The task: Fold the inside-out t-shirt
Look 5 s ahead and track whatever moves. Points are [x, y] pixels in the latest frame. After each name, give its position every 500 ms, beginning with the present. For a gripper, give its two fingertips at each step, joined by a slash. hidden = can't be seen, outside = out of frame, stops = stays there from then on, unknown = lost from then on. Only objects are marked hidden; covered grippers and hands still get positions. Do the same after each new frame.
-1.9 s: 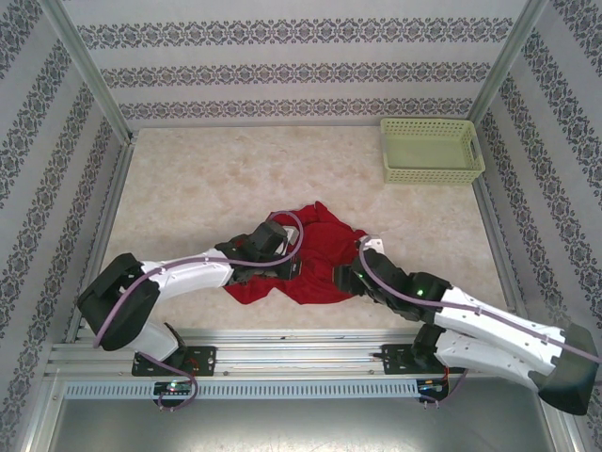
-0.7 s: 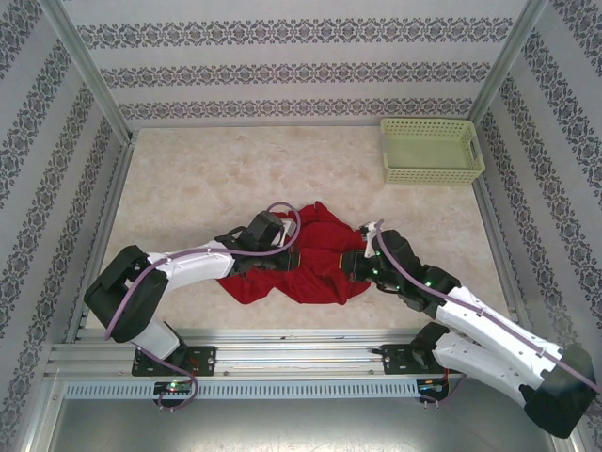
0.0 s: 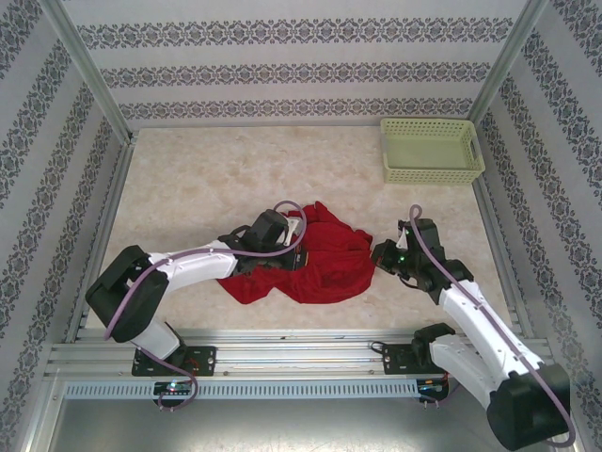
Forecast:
robot's left gripper: [304, 258]/[304, 258] [300, 263]/[300, 263] [299, 263]/[299, 263] [299, 262]/[299, 262] [285, 262]/[297, 267] [307, 256]/[323, 267] [318, 249]/[338, 260] [313, 255]/[313, 255] [317, 249]/[317, 249] [314, 247]/[314, 247] [313, 254]/[313, 254]
robot's right gripper: [374, 254]/[374, 254] [360, 254]/[377, 255] [330, 285]/[346, 283] [327, 262]/[327, 262] [342, 236]/[342, 236] [329, 237]/[329, 237] [342, 238]/[342, 238] [347, 233]/[347, 233] [353, 236]/[356, 236] [331, 261]/[344, 260] [338, 243]/[348, 244]

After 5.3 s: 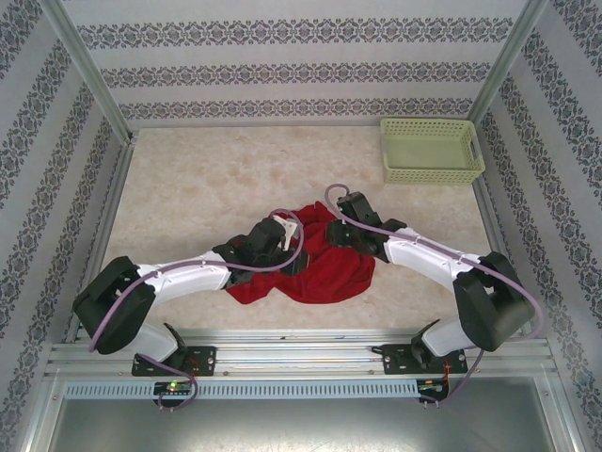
robot's left gripper: [302, 257]/[307, 258] [293, 242]/[303, 244] [292, 242]/[292, 242] [306, 240]/[306, 240] [303, 244]/[303, 244] [292, 237]/[292, 237] [279, 229]/[279, 229] [245, 226]/[245, 226] [197, 249]/[202, 246] [265, 233]/[287, 242] [279, 237]/[294, 254]
robot's right gripper: [331, 231]/[341, 232] [327, 242]/[341, 241] [343, 264]/[354, 264] [335, 251]/[346, 251] [336, 247]/[340, 247] [341, 235]/[341, 235] [349, 236]/[349, 236] [324, 229]/[324, 229] [334, 223]/[353, 225] [361, 239]/[381, 244] [366, 245]/[387, 251]

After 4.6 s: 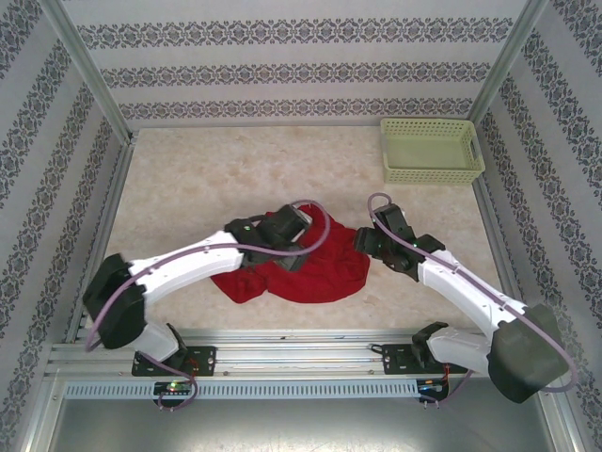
red t-shirt: [292, 257] [292, 257] [283, 256] [275, 256] [270, 255] [271, 255] [267, 248] [277, 245] [287, 250] [287, 250] [281, 234]
robot's left gripper: [278, 240]/[298, 254] [279, 238]/[291, 253] [272, 239]/[272, 240] [203, 233]/[203, 233] [193, 249]/[193, 249] [196, 250]/[196, 250] [205, 221]/[205, 221] [216, 220]/[216, 220] [228, 253]/[228, 253] [228, 253]/[228, 253] [224, 216]/[225, 216]
robot's right gripper: [361, 239]/[382, 245] [366, 245]/[387, 251] [365, 246]/[386, 253] [354, 247]/[376, 252] [327, 244]/[347, 247] [327, 246]/[331, 247] [346, 221]/[346, 221] [366, 236]/[366, 236] [360, 261]/[372, 264] [362, 260]/[370, 262] [372, 219]/[372, 219]

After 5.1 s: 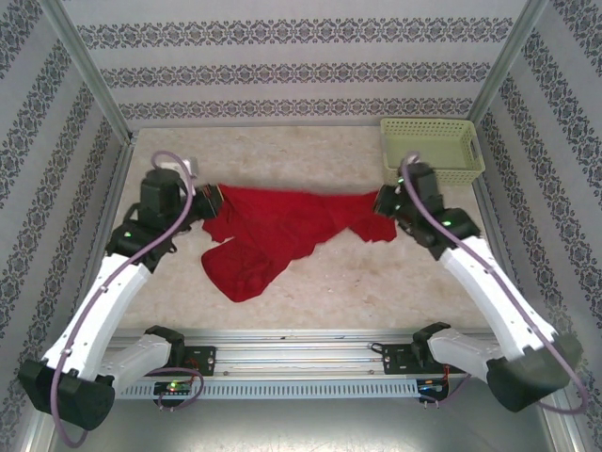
red t-shirt: [279, 230] [286, 194] [270, 163] [209, 130] [232, 183] [263, 228] [265, 229] [266, 229] [268, 234] stops
robot's left gripper: [218, 193]/[218, 193] [174, 140]/[174, 140] [168, 93]/[168, 93] [101, 76]/[101, 76] [262, 218]/[262, 218] [314, 257]/[329, 264] [199, 237]/[227, 230] [203, 266]/[224, 257] [244, 277]/[264, 273] [206, 189]/[231, 178] [210, 176]/[236, 167]
robot's right gripper: [383, 195]/[383, 195] [414, 155]/[414, 155] [377, 101]/[377, 101] [321, 55]/[321, 55] [308, 140]/[308, 140] [330, 151]/[348, 155] [333, 220]/[356, 222] [335, 258]/[350, 262] [375, 244]/[377, 244] [343, 184]/[362, 190] [331, 159]/[355, 166]

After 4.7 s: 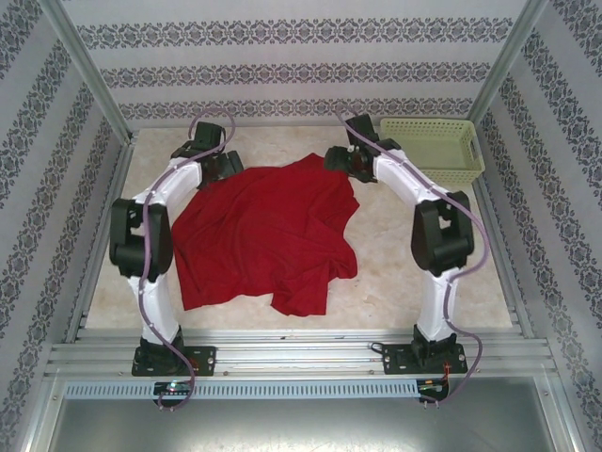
red t-shirt: [268, 236] [270, 234] [272, 232] [274, 239] [277, 248] [281, 257] stops
robot's left gripper: [206, 178]/[233, 167] [217, 177]/[239, 170] [214, 169]/[214, 169] [181, 208]/[181, 208] [181, 273]/[195, 260] [196, 258]/[216, 250] [210, 254]/[234, 255] [210, 255]/[231, 258] [212, 255]/[220, 255] [210, 256]/[210, 256] [189, 233]/[190, 233]
robot's right gripper: [333, 164]/[356, 171] [331, 164]/[351, 170] [342, 157]/[342, 157] [362, 200]/[362, 200] [362, 256]/[383, 260] [355, 229]/[376, 234] [354, 228]/[375, 233] [355, 228]/[376, 233] [352, 232]/[372, 237] [355, 236]/[359, 236] [397, 209]/[397, 209]

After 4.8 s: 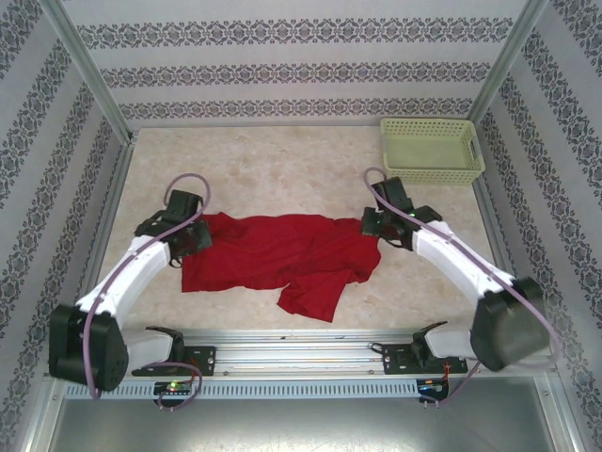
red t-shirt: [282, 259] [285, 259] [287, 258] [289, 258] [293, 255] [301, 221] [310, 197] [320, 192] [313, 180] [294, 207] [293, 230]
robot's left gripper: [199, 241]/[200, 241] [193, 243]/[193, 243] [184, 237]/[199, 224] [193, 265]/[203, 258] [199, 258]/[199, 258] [135, 142]/[135, 142] [114, 137]/[115, 137] [160, 143]/[160, 143] [92, 133]/[92, 133] [119, 101]/[119, 101] [178, 153]/[178, 153]
robot's right gripper: [371, 223]/[371, 223] [407, 217]/[407, 217] [403, 212]/[403, 212] [402, 212]/[402, 212] [404, 211]/[404, 211] [441, 131]/[441, 131] [499, 101]/[499, 101] [448, 95]/[448, 95] [528, 92]/[528, 92] [478, 49]/[478, 49] [366, 107]/[366, 107]

